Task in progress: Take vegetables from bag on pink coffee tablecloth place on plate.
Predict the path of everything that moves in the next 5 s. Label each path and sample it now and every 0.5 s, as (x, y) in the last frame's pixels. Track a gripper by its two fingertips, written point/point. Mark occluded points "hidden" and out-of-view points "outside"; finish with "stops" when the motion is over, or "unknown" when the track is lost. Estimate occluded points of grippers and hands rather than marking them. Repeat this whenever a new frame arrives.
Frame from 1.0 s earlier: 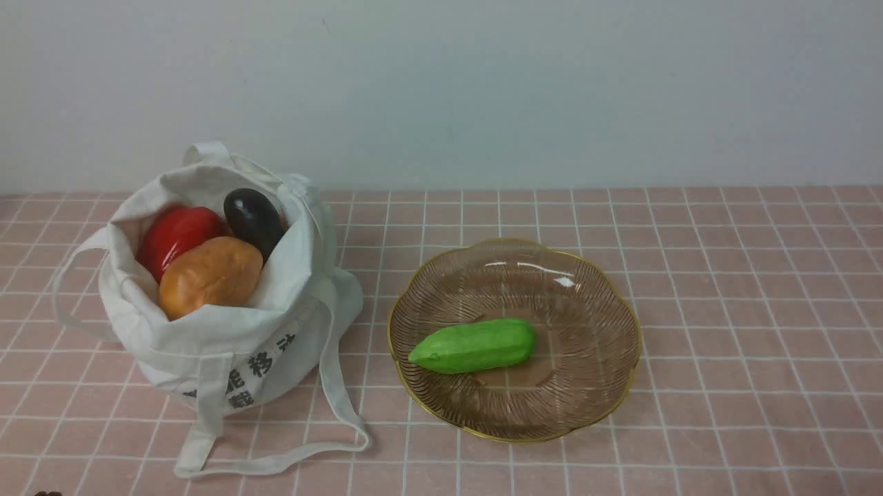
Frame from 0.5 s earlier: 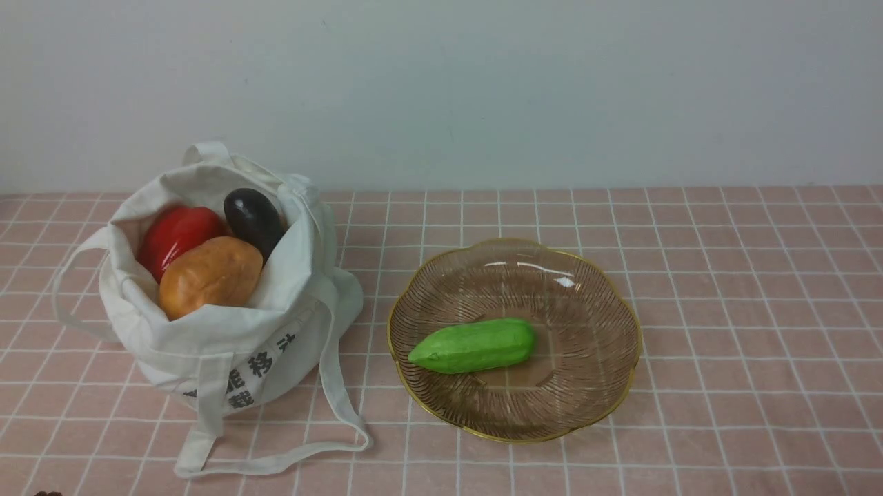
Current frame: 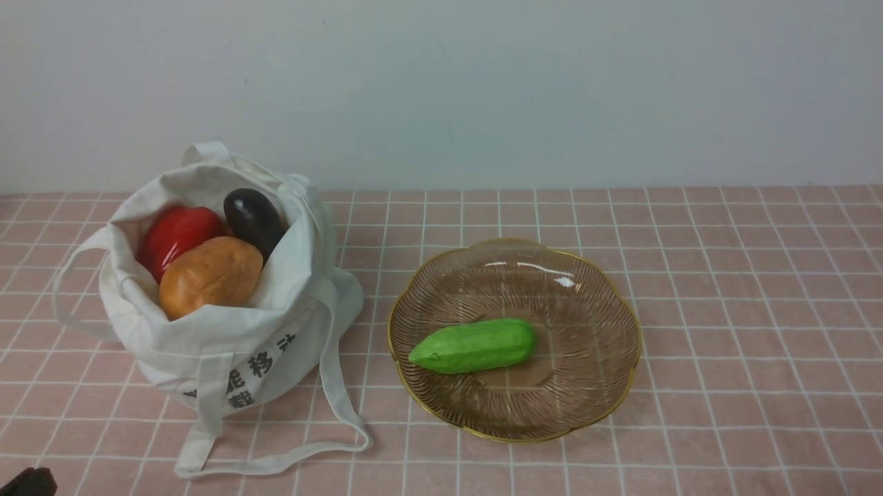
dark purple eggplant: (257, 245) (257, 245) (257, 245) (257, 245) (257, 247) (255, 244) (236, 196) (275, 135) (524, 290) (560, 333) (526, 342)
green gourd: (475, 346) (475, 346) (475, 346) (475, 346) (475, 346) (475, 346) (475, 346) (475, 346) (475, 346) (473, 348) (464, 360)
robot's left gripper: (56, 480)/(56, 480) outside (53, 258)/(53, 258) (216, 180)/(219, 181) (231, 168)/(285, 176) (250, 199)/(285, 205) (211, 139)/(249, 151) outside (539, 226)/(572, 254) (564, 247)/(607, 280) (574, 201)/(616, 231)

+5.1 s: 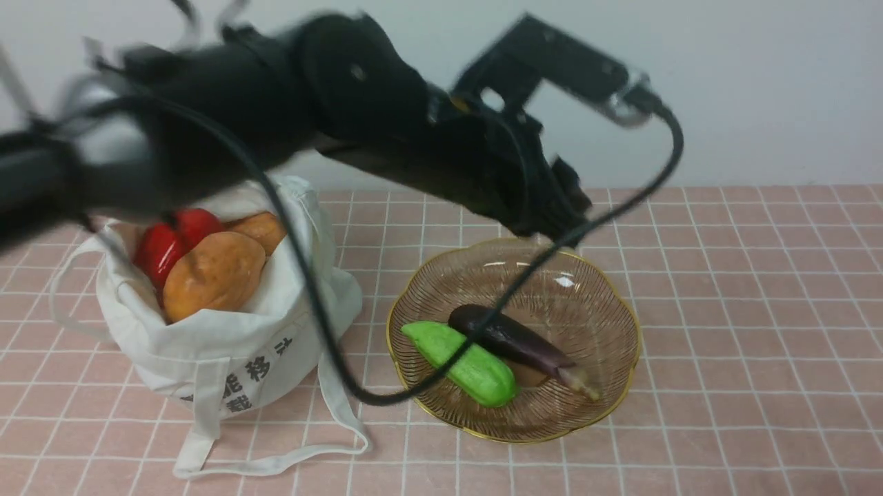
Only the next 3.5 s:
dark purple eggplant: (519, 344) (529, 333) stops
robot's left gripper: (575, 175)/(601, 193) outside (200, 96)/(200, 96) outside outside stops

